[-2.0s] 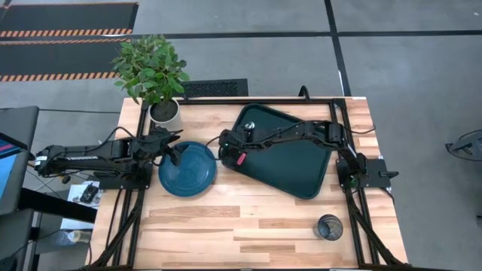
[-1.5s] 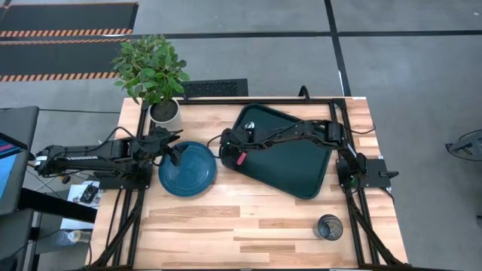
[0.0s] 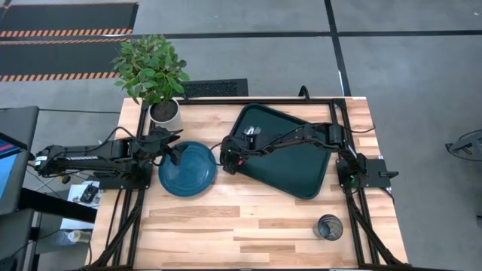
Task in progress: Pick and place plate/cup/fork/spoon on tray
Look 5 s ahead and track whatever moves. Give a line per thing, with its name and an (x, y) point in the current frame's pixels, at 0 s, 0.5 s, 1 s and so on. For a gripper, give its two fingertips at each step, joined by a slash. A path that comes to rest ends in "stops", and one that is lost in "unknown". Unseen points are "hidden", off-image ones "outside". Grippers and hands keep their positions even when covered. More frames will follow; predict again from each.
right gripper: (231, 154)/(236, 157) (233, 154)/(237, 157) (234, 154)/(238, 157) (234, 154)/(238, 157) (235, 155)/(238, 158) (235, 155)/(239, 158) (235, 156)/(241, 159) (235, 156)/(243, 159) (236, 155)/(245, 159) stops

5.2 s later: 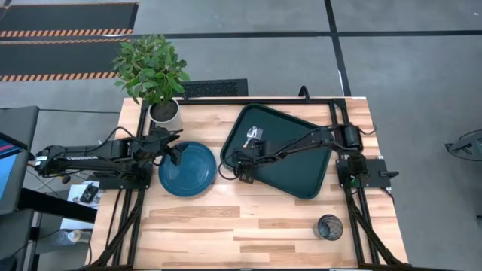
left gripper: (183, 130)/(180, 137) (186, 136)/(182, 144) (195, 145)/(187, 154) (204, 162)/(196, 172) (204, 175)/(199, 185) (203, 182)/(198, 192) (206, 184)/(201, 194) (204, 189)/(198, 199) (201, 192)/(194, 202) stops
right gripper: (238, 157)/(247, 161) (242, 154)/(249, 162) (253, 170)/(256, 178) (256, 180)/(258, 188) (254, 183)/(257, 191) (252, 187)/(255, 196) (252, 191)/(252, 198) (251, 197)/(250, 203) (250, 199)/(249, 206) (250, 197)/(249, 204) (250, 195)/(249, 202)

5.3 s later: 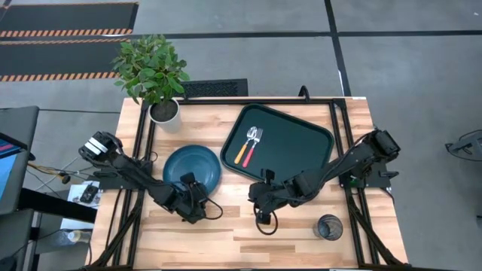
blue plate: (192, 172) (195, 173) (198, 176) (207, 175) (217, 160) (238, 153) (252, 157) (253, 152) (251, 148) stops
left gripper: (199, 193)/(197, 199) (200, 196)/(200, 199) (202, 198)/(201, 201) (207, 196)/(206, 199) (217, 183)/(216, 186) (231, 180)/(230, 183) (239, 184)/(239, 187) (239, 180)/(238, 183) stops
right gripper: (249, 193)/(249, 200) (250, 194)/(250, 201) (264, 191)/(263, 198) (292, 179)/(291, 186) (309, 163)/(306, 170) (308, 165)/(304, 171) (309, 163)/(306, 169) (303, 144)/(301, 151) (292, 137)/(290, 146) (285, 138)/(283, 148) (320, 147)/(320, 151)

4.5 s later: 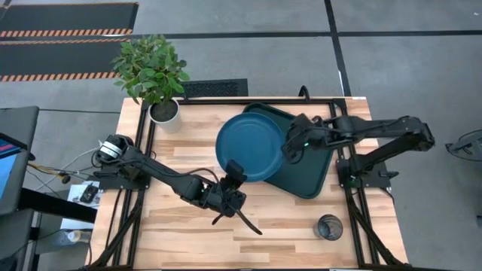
blue plate: (250, 147) (249, 147) (249, 148) (252, 145) (252, 145) (252, 149) (265, 146) (278, 144) (288, 153) (298, 162) (300, 163)
left gripper: (240, 176)/(239, 179) (239, 176)/(238, 179) (239, 176)/(238, 179) (241, 173)/(240, 176) (242, 173)/(241, 176) (242, 174)/(249, 179) (240, 175)/(251, 183) (238, 176)/(252, 187) (242, 177)/(252, 190) stops
right gripper: (285, 138)/(283, 148) (320, 147)/(320, 151) (297, 154)/(300, 159) (285, 148)/(290, 154) (279, 150)/(285, 156) (279, 148)/(282, 151) (292, 144)/(294, 147) (304, 140)/(306, 144) (310, 144)/(312, 148) (315, 149)/(317, 152) (315, 150)/(317, 153)

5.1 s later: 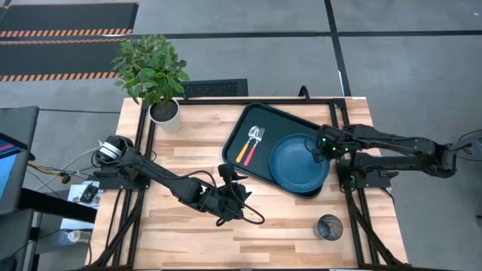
right gripper: (314, 150)/(317, 153) (312, 150)/(318, 153) (311, 150)/(319, 154) (320, 168)/(327, 175) (328, 187)/(334, 195) (333, 200)/(338, 209) (331, 206)/(339, 214) (330, 212)/(339, 220) (331, 223)/(340, 231) (331, 223)/(340, 230) (329, 225)/(337, 234)

